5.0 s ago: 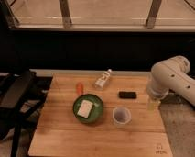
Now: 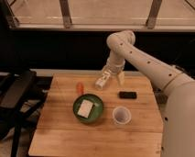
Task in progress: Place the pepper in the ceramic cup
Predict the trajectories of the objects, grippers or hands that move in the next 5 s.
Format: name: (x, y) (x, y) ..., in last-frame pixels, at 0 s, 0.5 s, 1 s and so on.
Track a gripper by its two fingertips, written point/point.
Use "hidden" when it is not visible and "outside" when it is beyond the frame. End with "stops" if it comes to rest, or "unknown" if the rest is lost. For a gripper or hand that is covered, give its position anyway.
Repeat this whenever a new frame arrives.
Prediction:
robot's right gripper: (121, 87)/(104, 76) (116, 86)/(100, 75) (108, 84)/(92, 75) (101, 83)/(84, 75) (97, 83)/(81, 75) (93, 84)/(77, 76) (89, 84)/(74, 76) (87, 85)/(72, 78) (88, 86)/(72, 79) (90, 88)/(74, 81) (88, 88)/(72, 82)

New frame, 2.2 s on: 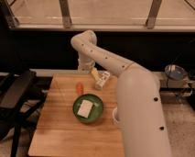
red-orange pepper: (80, 89) (80, 89) (80, 89) (80, 89) (80, 89) (80, 89) (80, 88) (80, 87) (80, 86) (80, 85) (80, 84)
robot's right gripper: (96, 83)/(80, 75) (90, 84)/(75, 76) (87, 84)/(72, 77) (88, 85)/(72, 78) (89, 87)/(73, 80) (88, 88)/(72, 81) (88, 89)/(73, 82) (88, 90)/(73, 84) (87, 91)/(72, 85) (88, 92)/(72, 86) (90, 95)/(74, 91)

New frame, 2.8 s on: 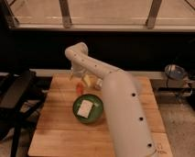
red-orange pepper: (80, 89) (80, 88) (80, 86) (80, 85) (80, 84) (80, 83) (81, 82) (81, 81) (81, 80) (81, 79) (81, 78)
robot's right gripper: (88, 88)/(72, 82) (87, 90)/(72, 84) (87, 91)/(72, 85) (87, 91)/(72, 85) (89, 94)/(73, 89) (88, 95)/(73, 91) (86, 95)/(75, 92) (81, 94)/(78, 93) (81, 91)/(79, 90) (82, 86)/(79, 86) (83, 82)/(80, 81)

